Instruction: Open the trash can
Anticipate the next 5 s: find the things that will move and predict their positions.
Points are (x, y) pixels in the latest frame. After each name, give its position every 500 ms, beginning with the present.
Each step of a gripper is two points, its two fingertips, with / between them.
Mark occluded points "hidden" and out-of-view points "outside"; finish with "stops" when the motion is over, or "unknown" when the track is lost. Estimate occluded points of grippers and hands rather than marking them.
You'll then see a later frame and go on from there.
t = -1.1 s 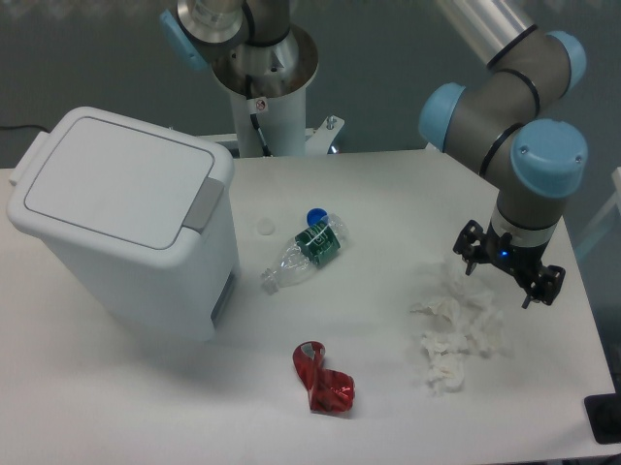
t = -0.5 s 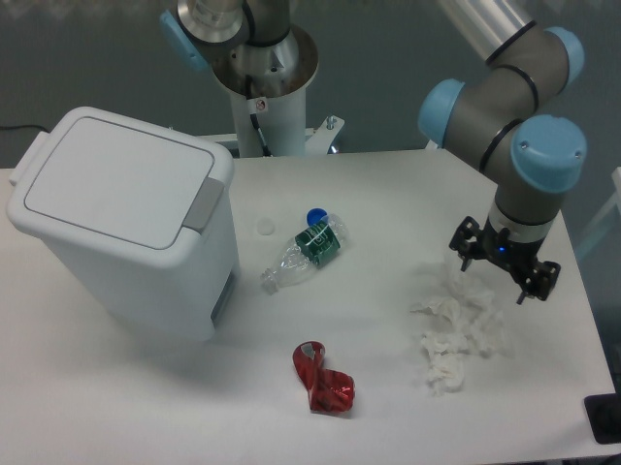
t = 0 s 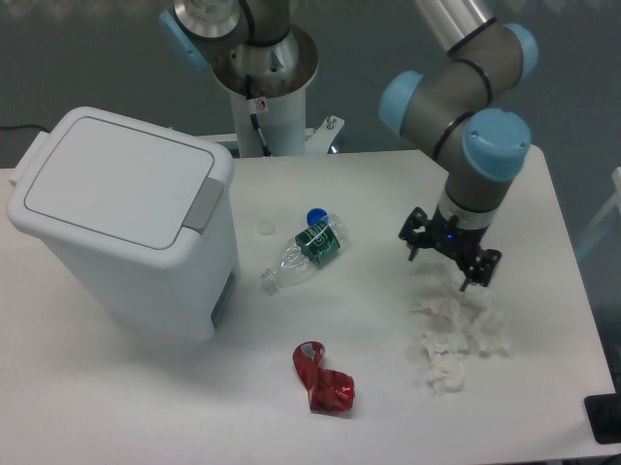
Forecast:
white trash can: (128, 221) (128, 221) (128, 221) (128, 221) (128, 221) (128, 221) (128, 221) (128, 221) (128, 221) (125, 215) (120, 203)
gripper: (464, 283)/(417, 256) (442, 284)/(395, 255) (430, 293)/(378, 268) (383, 289)/(340, 271) (316, 264)/(316, 264) (255, 218)/(255, 218) (220, 200)/(220, 200) (220, 214)/(220, 214) (215, 214)/(215, 214) stops

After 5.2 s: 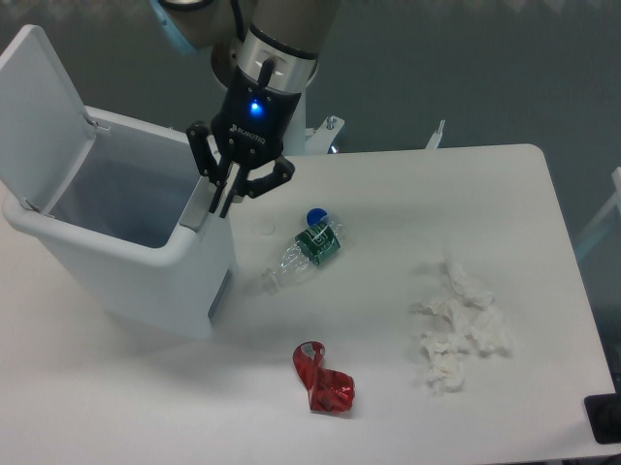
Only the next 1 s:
gripper: (234, 218)/(202, 203) (333, 233)/(270, 209) (424, 253)/(370, 226)

